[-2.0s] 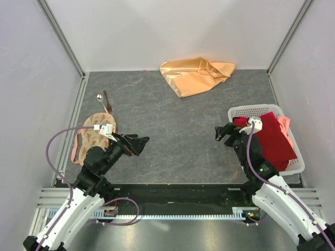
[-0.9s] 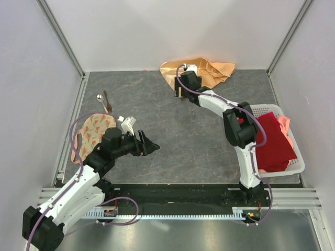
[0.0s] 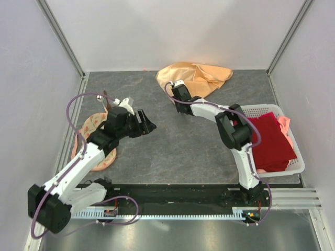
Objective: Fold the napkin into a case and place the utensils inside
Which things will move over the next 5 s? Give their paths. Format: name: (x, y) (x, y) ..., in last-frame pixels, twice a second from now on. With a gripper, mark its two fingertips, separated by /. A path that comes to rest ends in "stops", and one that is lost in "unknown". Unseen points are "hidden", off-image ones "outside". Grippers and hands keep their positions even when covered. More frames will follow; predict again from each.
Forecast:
orange satin napkin: (193, 79) (180, 122) (180, 123) (180, 123) (180, 123) (180, 123) (180, 123) (179, 124) stops
robot's left gripper: (144, 129)/(155, 126) (144, 132)/(155, 128) (141, 143)/(149, 139) (142, 146)/(150, 142) (142, 149)/(150, 145) (144, 145)/(152, 142) (145, 145)/(152, 144) (148, 145)/(148, 145) (149, 151)/(149, 151) stops
robot's right gripper: (182, 107)/(182, 107) (188, 137)/(201, 132) (174, 146)/(181, 142) (176, 147)/(181, 144) (177, 147)/(179, 146) (178, 140)/(178, 140) (174, 142)/(187, 137) (177, 142)/(186, 140) (174, 147)/(182, 146) (178, 148)/(183, 147) (182, 145)/(182, 145)

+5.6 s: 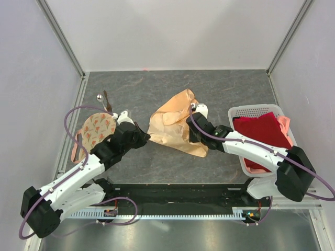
orange satin napkin: (177, 125) (176, 127) (175, 128) (175, 123) (175, 123) (176, 121) (171, 144) (171, 142) (174, 128) (177, 118) (179, 131)
robot's left gripper: (149, 136)/(149, 136) (147, 150)/(147, 150) (148, 151)/(148, 151) (148, 149)/(148, 149) (146, 128)/(146, 128) (134, 112)/(134, 112) (80, 117)/(80, 117) (112, 91)/(112, 91) (115, 94)/(115, 94) (108, 98)/(108, 98) (129, 85)/(129, 85)
robot's right gripper: (191, 135)/(191, 135) (198, 149)/(201, 149) (198, 153)/(204, 152) (201, 149)/(201, 149) (200, 128)/(200, 128) (211, 109)/(211, 109) (272, 115)/(272, 115) (254, 97)/(254, 97) (250, 102)/(250, 102) (259, 105)/(259, 105) (234, 88)/(234, 88)

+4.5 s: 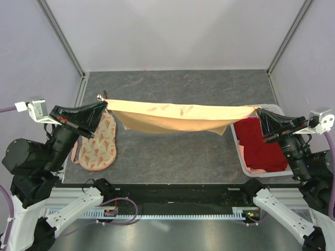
orange satin napkin: (177, 116) (179, 132) (176, 129) (176, 127) stops
robot's left gripper: (107, 100)/(107, 100) (130, 83)/(130, 83) (131, 92)/(131, 92) (127, 76)/(131, 73) (149, 113)/(151, 111) (161, 140)/(162, 140) (162, 140)/(162, 140) (164, 132)/(165, 131) (180, 138)/(180, 137) (177, 143)/(178, 143) (176, 146)/(176, 145)
robot's right gripper: (258, 106)/(258, 106) (239, 89)/(239, 89) (216, 89)/(216, 89) (204, 74)/(218, 75) (205, 96)/(219, 97) (197, 102)/(210, 102) (197, 88)/(209, 89) (198, 80)/(211, 82) (211, 89)/(219, 91) (208, 95)/(213, 97) (207, 90)/(207, 90)

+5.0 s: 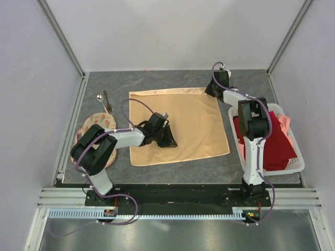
orange satin napkin: (177, 126) (177, 124) (177, 123) (177, 123) (177, 123) (177, 123) (177, 122) (177, 122) (168, 124) stops
robot's left gripper: (176, 145)/(177, 145) (175, 141)/(176, 140) (167, 124)/(169, 123) (144, 104)/(145, 103) (137, 97)/(137, 97) (132, 84)/(132, 84) (157, 120)/(157, 120) (157, 134)/(157, 134) (144, 138)/(144, 138) (146, 139)/(146, 139) (146, 141)/(146, 141)
robot's right gripper: (208, 91)/(208, 91) (206, 74)/(208, 78) (206, 81)/(217, 85) (190, 121)/(201, 123) (196, 119)/(208, 119) (199, 127)/(215, 127) (203, 132)/(219, 132) (207, 140)/(223, 142) (207, 140)/(223, 143) (210, 151)/(219, 154) (209, 156)/(216, 159)

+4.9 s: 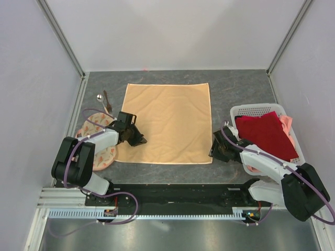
orange satin napkin: (166, 124) (166, 124) (166, 124) (171, 124) (175, 124) (177, 124) (177, 124) (177, 124) (177, 124) (176, 123) (177, 128)
robot's left gripper: (146, 141)/(146, 141) (146, 140)/(146, 140) (148, 140)/(148, 140) (161, 138)/(162, 138) (150, 136)/(152, 135) (125, 164)/(134, 157) (127, 166)/(133, 160) (129, 164)/(133, 160) (131, 159)/(131, 159) (128, 120)/(128, 120) (86, 112)/(86, 112)
robot's right gripper: (209, 155)/(216, 158) (209, 159)/(214, 161) (209, 161)/(209, 161) (221, 154)/(221, 154) (225, 154)/(225, 154) (225, 153)/(225, 153) (225, 152)/(225, 152) (224, 152)/(224, 152) (224, 153)/(224, 153) (227, 127)/(227, 127) (275, 115)/(275, 115)

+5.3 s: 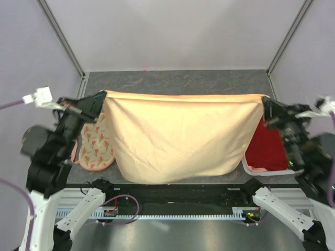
orange satin napkin: (180, 134) (178, 138) (179, 130) (179, 128) (181, 122) (183, 115) (179, 130) (177, 134) (177, 129) (177, 133) (177, 138)
robot's left gripper: (106, 90)/(106, 90) (131, 87)/(131, 87) (141, 91)/(141, 91) (138, 81)/(138, 81) (101, 53)/(101, 53) (83, 63)/(83, 63) (128, 72)/(128, 72) (141, 89)/(141, 89) (135, 92)/(135, 92) (134, 108)/(134, 108) (131, 131)/(131, 131)
robot's right gripper: (264, 95)/(264, 95) (234, 90)/(234, 90) (217, 92)/(217, 92) (220, 83)/(220, 83) (267, 65)/(267, 65) (294, 74)/(294, 74) (238, 79)/(238, 79) (215, 91)/(215, 91) (217, 91)/(217, 91) (219, 108)/(219, 108) (220, 130)/(220, 130)

